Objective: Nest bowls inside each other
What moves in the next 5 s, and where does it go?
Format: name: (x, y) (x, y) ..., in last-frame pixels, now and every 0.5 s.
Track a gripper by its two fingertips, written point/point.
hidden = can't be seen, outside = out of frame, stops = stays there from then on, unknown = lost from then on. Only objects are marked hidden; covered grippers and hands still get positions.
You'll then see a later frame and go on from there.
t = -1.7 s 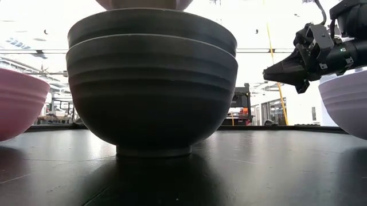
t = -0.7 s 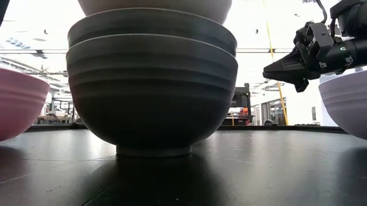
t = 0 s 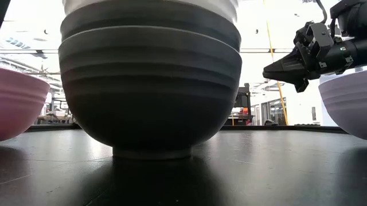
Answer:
dark ribbed bowl: (150, 91) (147, 77) (126, 68) (114, 75) (115, 80) (116, 78) (115, 75) (109, 73) (110, 73) (112, 69) (111, 80)
dark ribbed bowl: (150, 66) (147, 52) (127, 42) (114, 47) (116, 52) (116, 50) (116, 47) (110, 45) (111, 45) (114, 42) (111, 52)
white ribbed bowl: (150, 40) (147, 27) (128, 18) (116, 21) (117, 25) (118, 23) (117, 21) (112, 18) (113, 18) (116, 16) (113, 25)

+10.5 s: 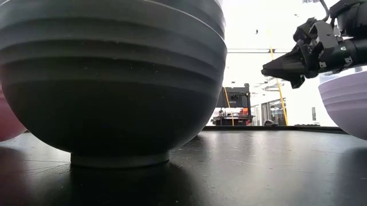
right gripper: (263, 67)/(261, 73) (257, 80)/(259, 85) (235, 69)/(236, 74) (214, 69)/(214, 75) (205, 81)/(206, 87) (202, 82)/(206, 88) (201, 86)/(209, 90) (196, 92)/(207, 96) (195, 95)/(209, 99) (197, 95)/(211, 100) (196, 106)/(210, 111)

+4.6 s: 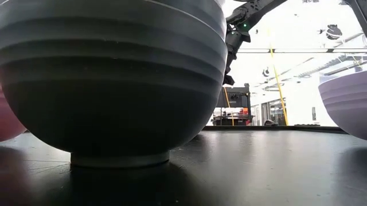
dark ribbed bowl: (181, 114) (181, 114) (181, 114) (188, 110) hidden hidden hidden (217, 31) (229, 42) (244, 48) (254, 37)
right gripper: (197, 96)/(212, 101) (196, 109)/(210, 113) (196, 112)/(207, 116) (198, 111)/(204, 114) (186, 92)/(189, 95) (192, 75)/(194, 79) (203, 60)/(205, 64) (213, 44)/(216, 49) (229, 53)/(231, 58) (245, 61)/(247, 66) (257, 51)/(258, 56)

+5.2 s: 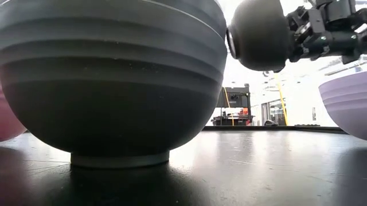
dark ribbed bowl: (259, 33) (274, 31) (293, 19) (307, 7) hidden hidden hidden hidden hidden hidden hidden
right gripper: (261, 48)/(263, 53) (275, 47)/(276, 52) (285, 38)/(287, 43) (276, 25)/(279, 29) (239, 15)/(243, 19) (203, 5)/(207, 8) outside outside outside outside outside

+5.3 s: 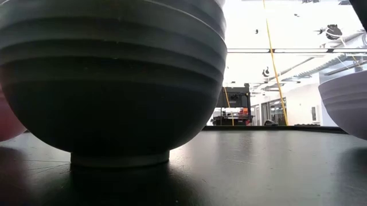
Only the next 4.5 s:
dark ribbed bowl: (111, 80) (111, 80) (114, 81) (130, 84) (146, 87) (160, 91) (163, 101) (165, 103) (173, 102) (178, 103)
dark ribbed bowl: (111, 52) (111, 52) (114, 53) (130, 59) (146, 64) (160, 71) (163, 84) (165, 84) (173, 83) (178, 83)
white ribbed bowl: (113, 25) (113, 25) (116, 27) (132, 34) (147, 42) (161, 51) (163, 65) (166, 64) (174, 62) (178, 61)
dark ribbed bowl: hidden hidden hidden hidden hidden (162, 34) (164, 50) (167, 47) (174, 45) (179, 43)
right gripper: outside outside outside outside outside (175, 37)/(181, 40) (175, 48)/(181, 51) (178, 45)/(184, 48) (181, 42)/(193, 46) (181, 39)/(200, 43)

